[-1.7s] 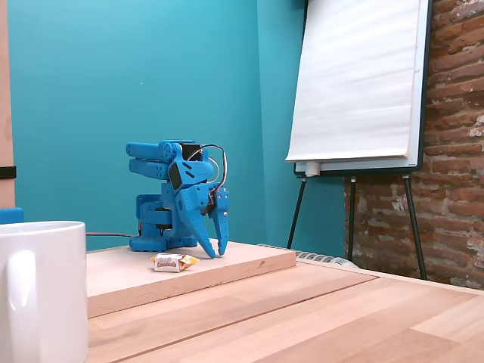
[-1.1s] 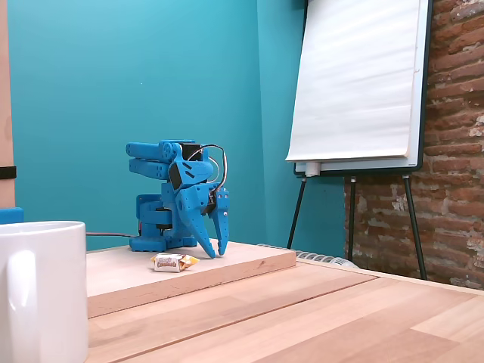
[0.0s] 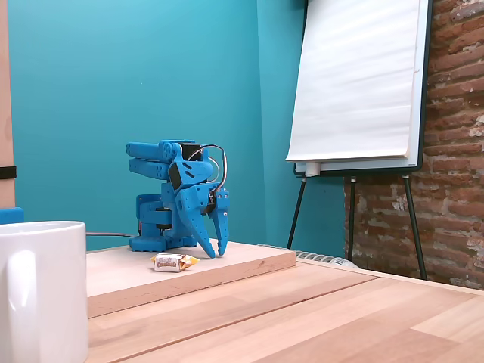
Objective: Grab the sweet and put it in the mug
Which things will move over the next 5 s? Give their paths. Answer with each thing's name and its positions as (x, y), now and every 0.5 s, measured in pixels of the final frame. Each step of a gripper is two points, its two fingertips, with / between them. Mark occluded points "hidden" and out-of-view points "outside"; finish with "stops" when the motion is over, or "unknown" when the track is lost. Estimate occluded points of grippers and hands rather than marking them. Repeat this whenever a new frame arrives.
blue gripper: (213, 257)/(221, 254) (198, 254)/(207, 251) (184, 251)/(193, 248) (170, 247)/(179, 245) (170, 250)/(179, 248) (171, 250)/(180, 248) (171, 247)/(180, 246) (171, 243)/(180, 241) (172, 239)/(181, 237) (166, 241)/(192, 236) (159, 240)/(190, 235)

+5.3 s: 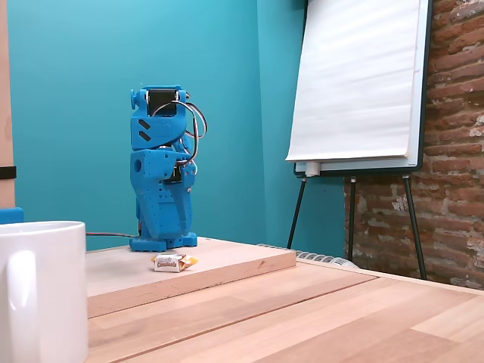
wrapped sweet: (174, 262) (174, 262) (174, 262) (174, 262) (174, 262) (171, 264) (166, 212) (116, 142) (34, 130) (19, 149) hidden
blue gripper: (154, 238)/(186, 234) (154, 249)/(186, 244) (154, 262)/(185, 256) (154, 267)/(185, 260) (154, 269)/(185, 262) (155, 269)/(176, 263) (151, 217)/(174, 214) (102, 149)/(127, 149) (17, 139)/(45, 141) (1, 144)/(32, 145) (1, 146)/(60, 148)

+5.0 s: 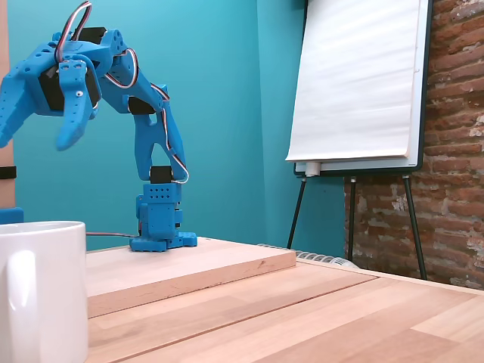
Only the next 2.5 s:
blue gripper: (1, 146)/(60, 148) (104, 149)/(119, 146) (200, 231)/(209, 230) (205, 259)/(212, 257) stops

